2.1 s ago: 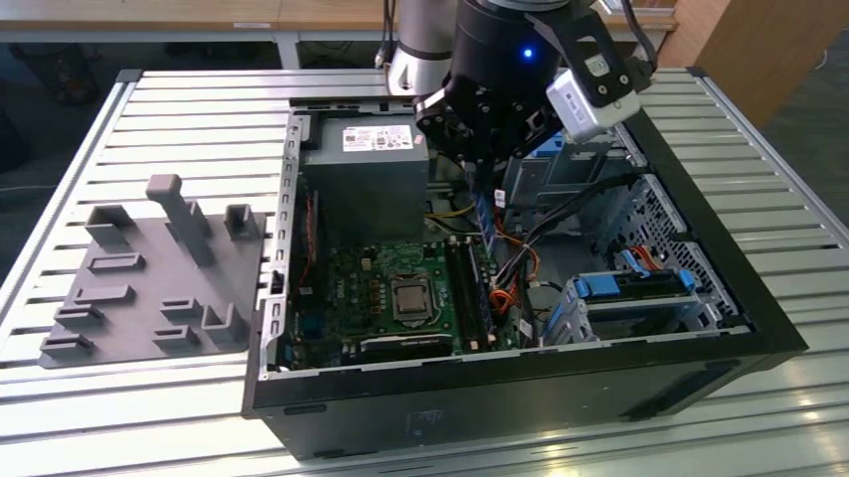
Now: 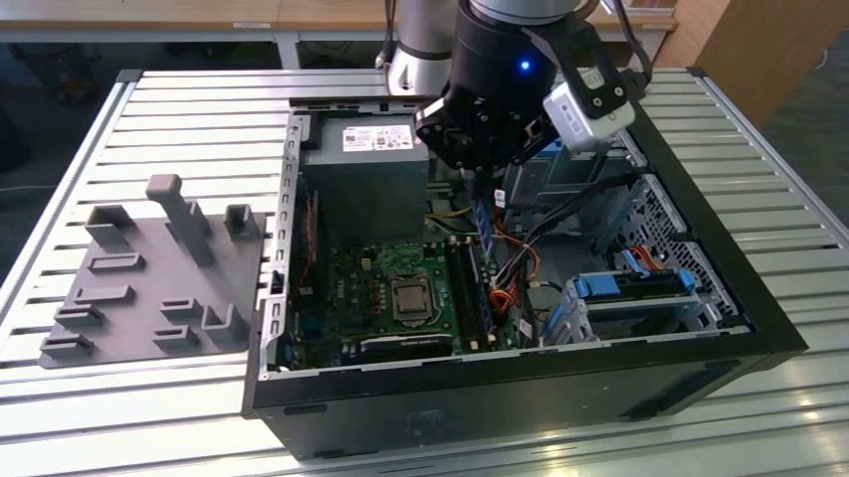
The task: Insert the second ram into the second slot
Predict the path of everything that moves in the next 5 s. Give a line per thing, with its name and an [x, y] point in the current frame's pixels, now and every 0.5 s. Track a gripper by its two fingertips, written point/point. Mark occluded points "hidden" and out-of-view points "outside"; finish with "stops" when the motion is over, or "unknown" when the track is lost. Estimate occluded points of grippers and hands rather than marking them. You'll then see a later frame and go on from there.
blue RAM stick: [483, 223] [482, 225] [482, 227] [481, 230] [481, 231] [481, 233] [480, 235] [480, 237] stops
black robot gripper: [479, 209]/[487, 209] [478, 212]/[486, 212] [478, 214]/[486, 214] [477, 216]/[485, 216] [477, 218]/[485, 218] [477, 220]/[485, 220] [476, 221]/[484, 221] [476, 224]/[484, 224] stops

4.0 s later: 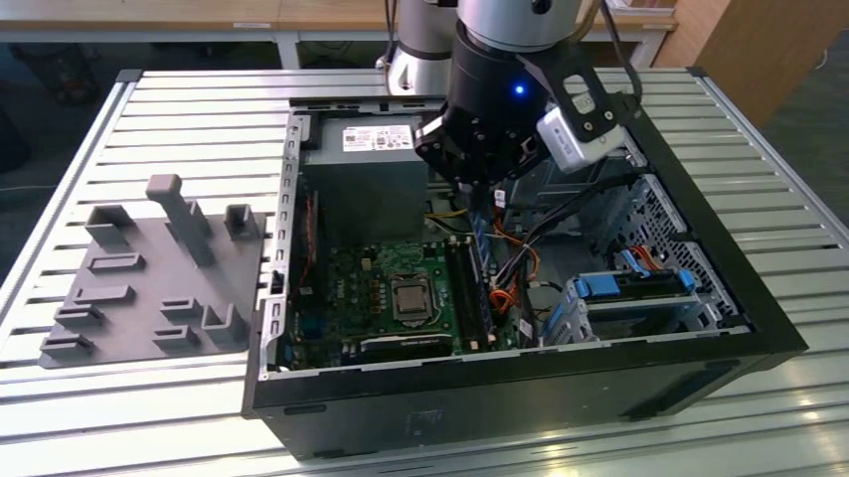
blue RAM stick: [480, 240] [479, 241] [479, 243] [479, 245] [479, 247] [478, 249] [478, 250] [478, 253] stops
black robot gripper: [476, 227]/[484, 227] [475, 228]/[483, 228] [475, 230]/[483, 230] [475, 232]/[483, 232] [475, 234]/[483, 234] [474, 235]/[482, 235] [474, 237]/[482, 237] [474, 239]/[482, 239] stops

